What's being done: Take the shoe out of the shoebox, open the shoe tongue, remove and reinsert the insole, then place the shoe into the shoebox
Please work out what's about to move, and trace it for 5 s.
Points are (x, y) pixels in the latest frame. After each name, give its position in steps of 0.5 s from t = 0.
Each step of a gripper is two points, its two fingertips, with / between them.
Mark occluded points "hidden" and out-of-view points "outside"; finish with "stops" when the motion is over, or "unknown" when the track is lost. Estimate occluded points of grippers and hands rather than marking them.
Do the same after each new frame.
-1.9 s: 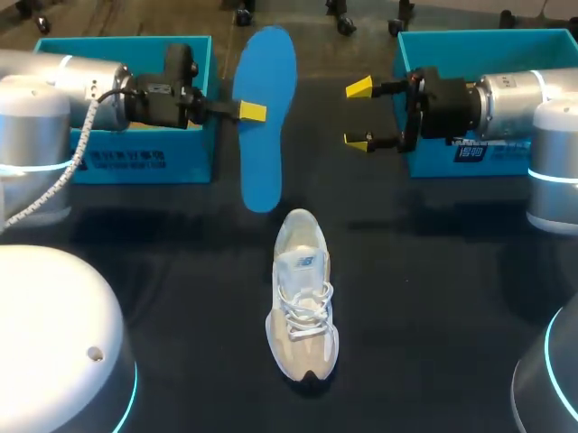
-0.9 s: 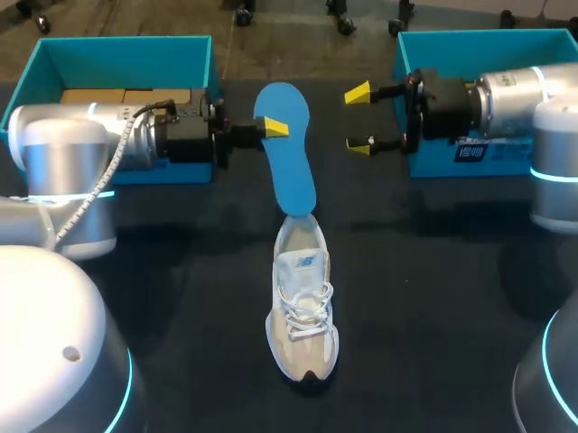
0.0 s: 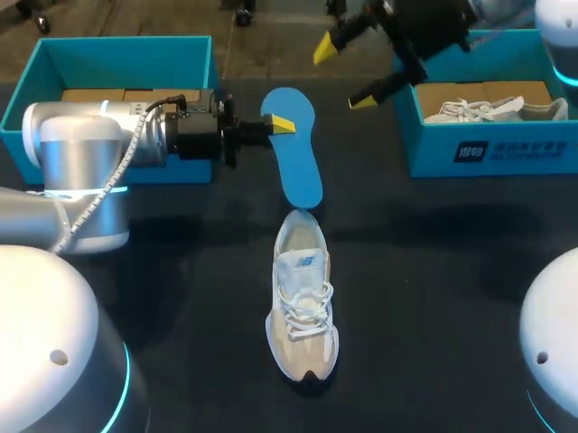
blue and black insole: (293, 145) (293, 145) (293, 145) (293, 145) (293, 145) (293, 145) (292, 145) (289, 143) (281, 126) (273, 109) (267, 93)
robot's left gripper: (294, 131)/(294, 128) (294, 131)/(294, 128) (294, 131)/(294, 128) (294, 131)/(294, 128) (294, 131)/(294, 128) (294, 131)/(294, 128) (294, 131)/(294, 128) (292, 129)/(292, 126) (278, 118)/(278, 116) (274, 113)/(273, 113) (271, 102)/(271, 104)
robot's right gripper: (314, 63)/(347, 102) (280, 65)/(331, 92) (253, 83)/(313, 96) (249, 88)/(310, 96) (274, 79)/(330, 102) (299, 79)/(343, 115) (315, 85)/(344, 129) (325, 94)/(340, 141) (336, 98)/(341, 144) stops

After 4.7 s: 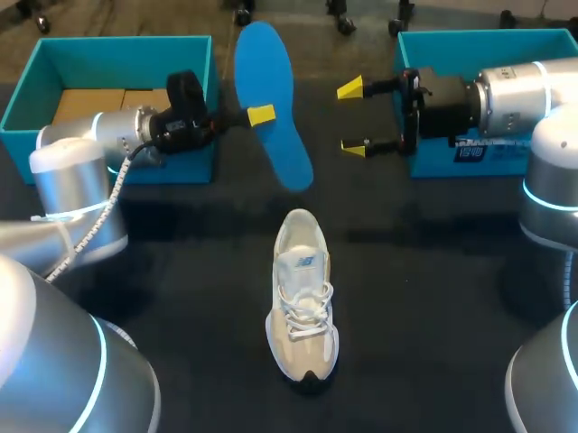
blue and black insole: (270, 103) (265, 87) (265, 99) (268, 112) (267, 121) (262, 121) (267, 115) (280, 110) (284, 109) stops
robot's left gripper: (274, 110)/(274, 111) (270, 101)/(269, 103) (272, 111)/(272, 114) (274, 112)/(274, 115) (270, 114)/(270, 117) (264, 113)/(264, 116) (268, 106)/(269, 109) (281, 102)/(281, 105) (288, 101)/(288, 103) stops
robot's right gripper: (338, 98)/(341, 143) (338, 98)/(342, 143) (338, 98)/(342, 143) (337, 98)/(341, 143) (338, 98)/(341, 143) (338, 98)/(341, 143) (330, 98)/(333, 142) (304, 101)/(309, 141) (300, 111)/(303, 134) (290, 112)/(293, 126) (288, 117)/(290, 124)

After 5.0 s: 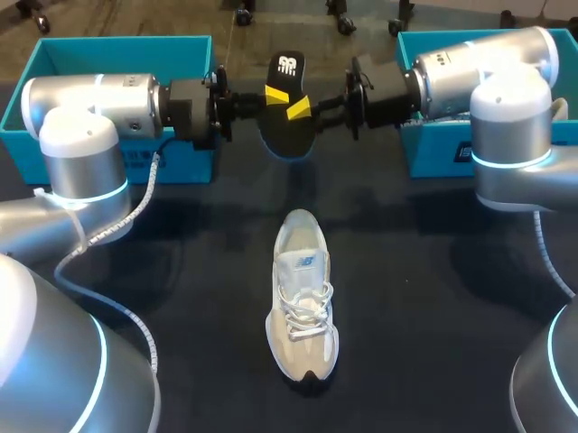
blue and black insole: (287, 109) (290, 111) (298, 116) (307, 121) (311, 132) (308, 145) (305, 154) (302, 161) (295, 170) (292, 176) (291, 180)
robot's left gripper: (288, 100)/(288, 103) (285, 96)/(285, 114) (271, 91)/(257, 133) (262, 101)/(242, 147) (258, 106)/(227, 150) (250, 117)/(221, 159) (248, 157)/(229, 200) (247, 165)/(231, 206) (250, 182)/(236, 221) (255, 201)/(243, 239) (259, 208)/(249, 246)
robot's right gripper: (288, 117)/(290, 124) (291, 120)/(291, 122) (303, 126)/(303, 127) (311, 136)/(311, 137) (313, 144)/(313, 145) (309, 167)/(309, 168) (307, 175)/(307, 175) (304, 180)/(304, 181) (297, 193)/(297, 193) (292, 202)/(293, 202) (292, 202)/(292, 202)

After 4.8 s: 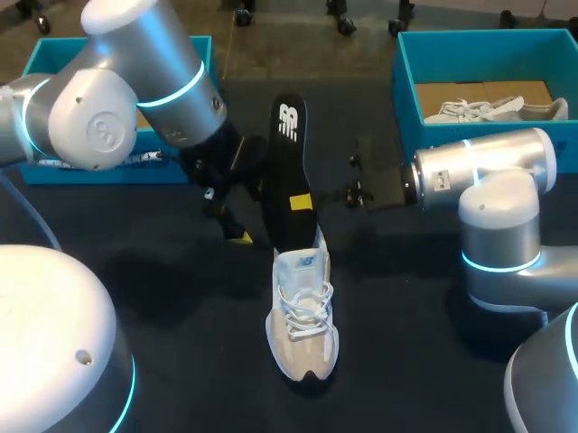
blue and black insole: (290, 179) (292, 181) (294, 183) (295, 185) (296, 187) (300, 178) (303, 172) (303, 173) (300, 187) (297, 206) (297, 221)
robot's left gripper: (259, 202)/(248, 241) (259, 216)/(250, 253) (261, 224)/(252, 262) (260, 226)/(251, 264) (260, 226)/(251, 264) (261, 226)/(252, 264) (260, 228)/(253, 266) (263, 226)/(260, 265) stops
robot's right gripper: (291, 205)/(291, 205) (291, 206)/(291, 205) (296, 212)/(296, 211) (296, 211)/(297, 210) (296, 215)/(297, 215) (301, 205)/(301, 204) (307, 203)/(307, 203) (305, 202)/(306, 201) (301, 214)/(302, 213) (299, 234)/(300, 234) (298, 251)/(298, 250)

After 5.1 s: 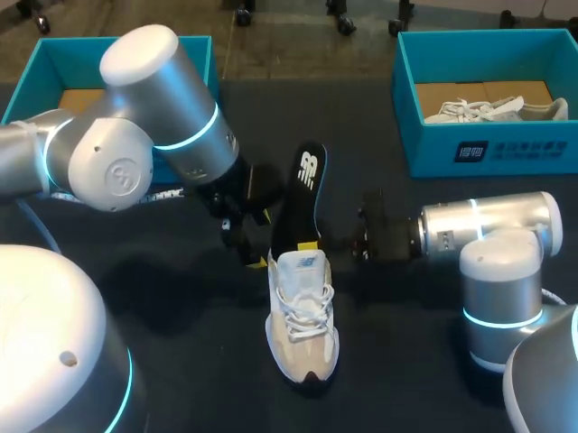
blue and black insole: (297, 224) (296, 219) (296, 218) (296, 217) (299, 225) (298, 234) (297, 241) (297, 240) (298, 253) (298, 258) (298, 263)
robot's right gripper: (299, 252)/(299, 252) (296, 249)/(297, 245) (291, 241)/(293, 236) (288, 225)/(289, 220) (290, 228)/(290, 228) (287, 251)/(287, 251) (284, 241)/(286, 237) (287, 225)/(288, 222) (286, 236)/(286, 235) (283, 253)/(284, 252) (283, 231)/(284, 229)

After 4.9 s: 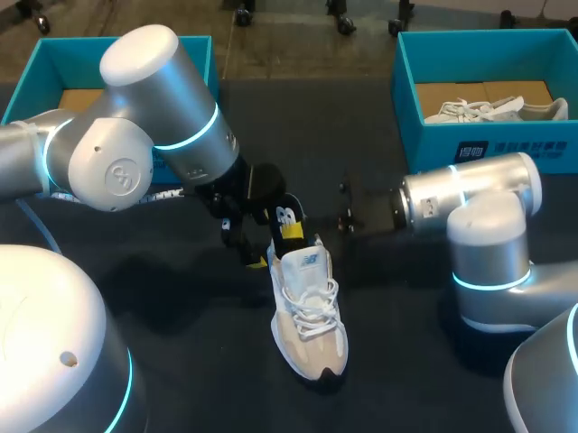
blue and black insole: (298, 262) (300, 268) (299, 280) (300, 279) (300, 281) (301, 290) stops
robot's left gripper: (264, 226)/(262, 264) (264, 226)/(262, 264) (264, 226)/(262, 264) (264, 226)/(262, 264) (264, 226)/(262, 264) (264, 226)/(262, 264) (262, 218)/(260, 257) (250, 202)/(245, 241) (223, 181)/(218, 219) (209, 161)/(197, 197) (211, 154)/(198, 190)
robot's right gripper: (282, 235)/(284, 232) (286, 237)/(286, 237) (281, 254)/(282, 254) (282, 243)/(286, 241) (290, 236)/(290, 236) (286, 251)/(287, 251) (287, 238)/(292, 237) (299, 230)/(305, 229) (328, 200)/(333, 203) (332, 181)/(332, 182) (327, 179)/(327, 179)

